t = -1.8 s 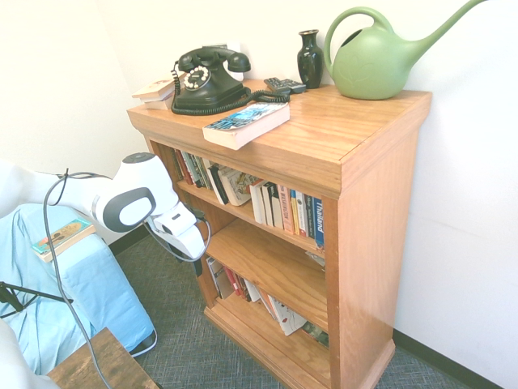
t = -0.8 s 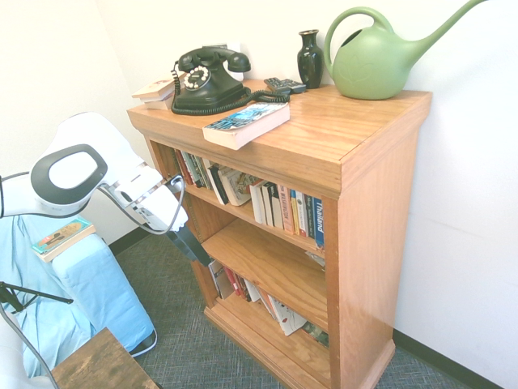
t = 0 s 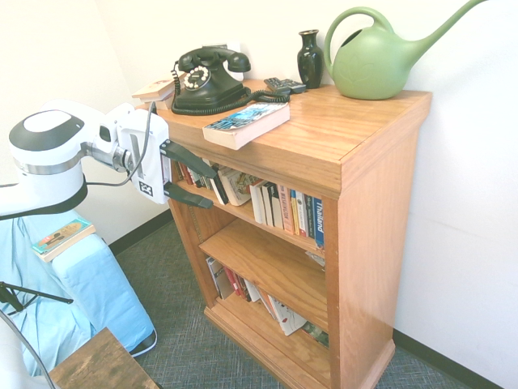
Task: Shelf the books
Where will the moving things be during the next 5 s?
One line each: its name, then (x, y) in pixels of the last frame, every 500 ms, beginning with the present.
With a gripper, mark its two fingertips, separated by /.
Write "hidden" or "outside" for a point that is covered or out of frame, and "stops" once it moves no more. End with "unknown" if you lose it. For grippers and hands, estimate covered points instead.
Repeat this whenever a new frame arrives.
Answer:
gripper: (193, 183)/(194, 211) (188, 157)/(194, 192) (200, 144)/(206, 178) (196, 142)/(203, 176) (205, 138)/(212, 172) (213, 134)/(220, 167) (224, 129)/(230, 162) (226, 129)/(233, 162) (225, 131)/(230, 159) (223, 136)/(227, 152) (220, 135)/(222, 142)

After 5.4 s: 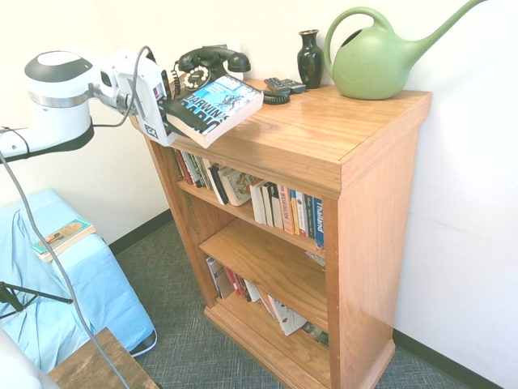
blue and black paperback book: (215, 111) (210, 148) (206, 185) (206, 213) (221, 208) (230, 198) (234, 194) (236, 192) (238, 189) (240, 187) (242, 185)
gripper: (188, 137)/(189, 143) (134, 195)/(134, 196) (158, 245)/(156, 244) (191, 253)/(188, 251) (209, 239)/(206, 238) (222, 226)/(218, 225) (225, 221)/(222, 220) (230, 218)/(226, 217) (233, 214)/(229, 214) (234, 210)/(231, 209) (239, 206)/(236, 206)

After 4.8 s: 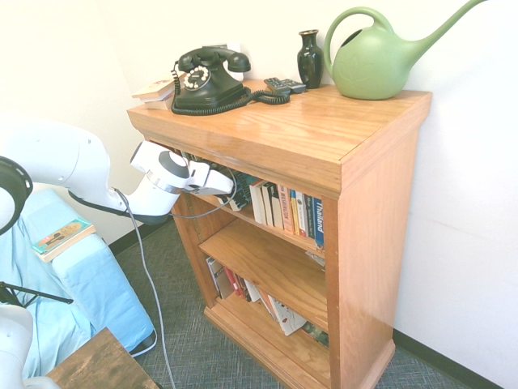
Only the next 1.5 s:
gripper: (237, 207)/(234, 207) (239, 205)/(236, 205) (236, 206)/(231, 206) (222, 206)/(211, 205)

